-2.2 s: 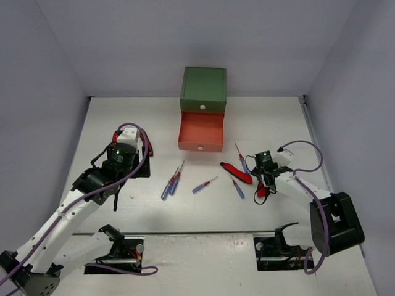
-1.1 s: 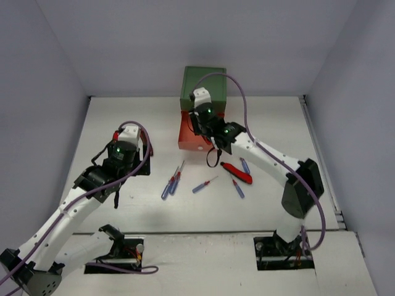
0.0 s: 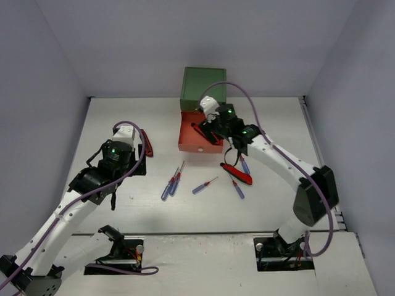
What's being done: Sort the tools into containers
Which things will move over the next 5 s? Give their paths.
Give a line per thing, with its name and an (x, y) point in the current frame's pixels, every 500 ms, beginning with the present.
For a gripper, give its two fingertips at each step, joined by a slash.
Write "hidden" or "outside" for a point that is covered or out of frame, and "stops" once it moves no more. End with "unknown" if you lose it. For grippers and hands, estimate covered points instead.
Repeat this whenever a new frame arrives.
red utility knife: (237, 173) (237, 173) (237, 173) (237, 173) (237, 173) (235, 155) (209, 127) (198, 133) (196, 137) stops
robot's left gripper: (122, 161)/(142, 162) (126, 157)/(145, 158) (127, 158)/(146, 158) (127, 158)/(146, 159) (126, 160)/(145, 161) (126, 160)/(145, 161) (127, 161)/(146, 161) (128, 161)/(146, 161) (134, 158)/(151, 155) (141, 143)/(156, 138) (141, 145)/(151, 141)
robot's right gripper: (211, 132)/(223, 122) (231, 166)/(245, 161) (231, 175)/(242, 171) (230, 172)/(239, 169) (231, 168)/(236, 167) (232, 153)/(238, 152) (195, 111)/(200, 108) (188, 129)/(193, 125) (198, 126)/(209, 117) (224, 139)/(238, 133) (231, 154)/(246, 148)

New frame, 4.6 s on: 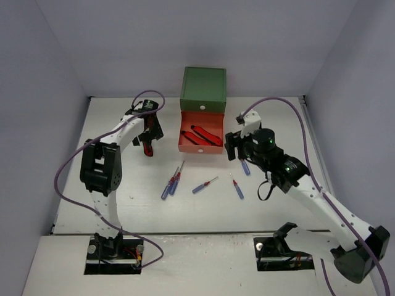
red and black utility knife: (147, 143) (148, 142) (168, 126) (195, 123) (206, 130) (211, 131) stops
red utility knife: hidden hidden hidden (115, 144) (115, 144) (115, 144) (115, 144) (115, 145) (114, 145) (122, 139) (184, 120)
robot's left gripper: (141, 144)/(155, 139) (143, 144)/(150, 141) (151, 128)/(154, 125) (194, 117)/(197, 114) (200, 125)/(205, 118) (188, 125)/(199, 115) (122, 129)/(137, 125) (108, 147)/(123, 145) (111, 146)/(119, 144) (121, 140)/(125, 139) (180, 114)/(185, 113)
robot's right gripper: (226, 144)/(241, 138) (231, 154)/(246, 149) (231, 155)/(247, 149) (235, 153)/(252, 148) (243, 153)/(261, 149) (241, 155)/(259, 150) (238, 155)/(256, 149) stops

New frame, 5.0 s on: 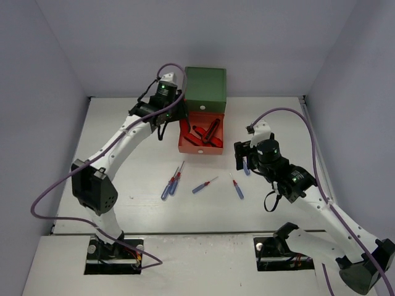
red utility knife: (208, 136) (208, 136) (208, 136) (208, 136) (208, 136) (208, 136) (203, 136) (203, 135) (207, 127) stops
red utility knife: (196, 140) (196, 140) (196, 140) (196, 140) (196, 141) (196, 141) (190, 139) (190, 138) (195, 132) stops
red and black utility knife: (211, 131) (211, 131) (211, 131) (211, 131) (211, 131) (211, 131) (206, 132) (206, 131) (211, 123) stops
red utility knife: (184, 120) (197, 128) (196, 131) (195, 132) (194, 133) (194, 133) (190, 132) (190, 130) (195, 124) stops
orange drawer: (201, 133) (201, 133) (201, 133) (201, 133) (201, 133) (201, 133) (197, 133) (197, 131) (202, 125) stops
robot's left gripper: (180, 114)/(185, 113) (195, 119)/(199, 120) (194, 122)/(197, 124) (193, 126)/(197, 130) (189, 119)/(198, 127) (131, 117)/(147, 118) (113, 150)/(132, 149) (113, 155)/(132, 154) (121, 157)/(139, 156) (124, 156)/(141, 155) (122, 152)/(140, 150)
robot's right gripper: (237, 154)/(255, 149) (239, 153)/(258, 148) (238, 154)/(257, 149) (235, 155)/(253, 150) (228, 153)/(245, 148) (211, 150)/(225, 147) (199, 155)/(213, 153) (203, 151)/(215, 149) (218, 136)/(224, 135) (211, 121)/(220, 120) (201, 136)/(215, 134)

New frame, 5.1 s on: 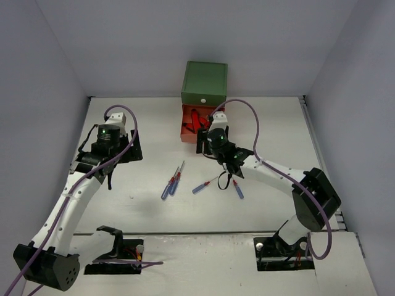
orange drawer: (203, 123) (203, 123) (204, 114) (205, 104) (205, 100) stops
robot's left gripper: (122, 153)/(140, 151) (121, 155)/(139, 153) (119, 156)/(137, 154) (119, 158)/(137, 155) (119, 159)/(137, 157) (120, 161)/(138, 158) stops
robot's right gripper: (200, 141)/(214, 140) (197, 143)/(208, 143) (200, 130)/(211, 130) (198, 112)/(209, 112) (195, 111)/(208, 111) (196, 108)/(210, 109) (201, 100)/(215, 103) (204, 95)/(214, 101) (202, 99)/(209, 104) (204, 91)/(208, 95) (203, 97)/(203, 97)

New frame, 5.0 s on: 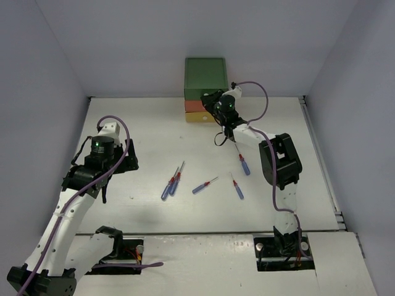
green drawer: (206, 84) (206, 84) (206, 84) (206, 84) (206, 84) (209, 87) (212, 101) stops
robot's right gripper: (203, 97)/(203, 97) (201, 95)/(206, 99) (203, 96)/(207, 99) (205, 94)/(209, 98) (206, 94)/(208, 96) (210, 97)/(212, 99) (215, 112)/(216, 113) (214, 113)/(223, 119) (237, 141)/(248, 144) (242, 159)/(251, 161) (245, 163)/(248, 164)

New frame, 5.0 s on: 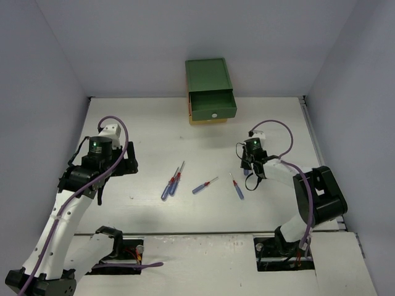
blue-handled screwdriver: (245, 160) (251, 134) (246, 93) (218, 94) (215, 94) hidden hidden hidden hidden hidden hidden
small blue-handled screwdriver: (237, 187) (237, 187) (237, 187) (237, 187) (237, 187) (237, 187) (237, 187) (237, 187) (237, 187) (235, 169) (219, 99)
robot's left gripper: (118, 165)/(136, 163) (118, 165)/(136, 163) (118, 165)/(137, 164) (117, 165)/(136, 163) (116, 165)/(135, 163) (116, 165)/(135, 163) (117, 161)/(136, 159) (120, 156)/(138, 155) (120, 158)/(138, 157) (120, 160)/(138, 159) (122, 162)/(140, 162)
robot's right gripper: (245, 163)/(248, 164) (249, 158)/(251, 158) (247, 97)/(250, 96) (224, 100)/(226, 98) (222, 99)/(223, 97) (217, 102)/(225, 91) (234, 139)/(246, 134) (232, 180)/(244, 179) (234, 188)/(244, 188) (239, 179)/(240, 179) (223, 97)/(224, 96)

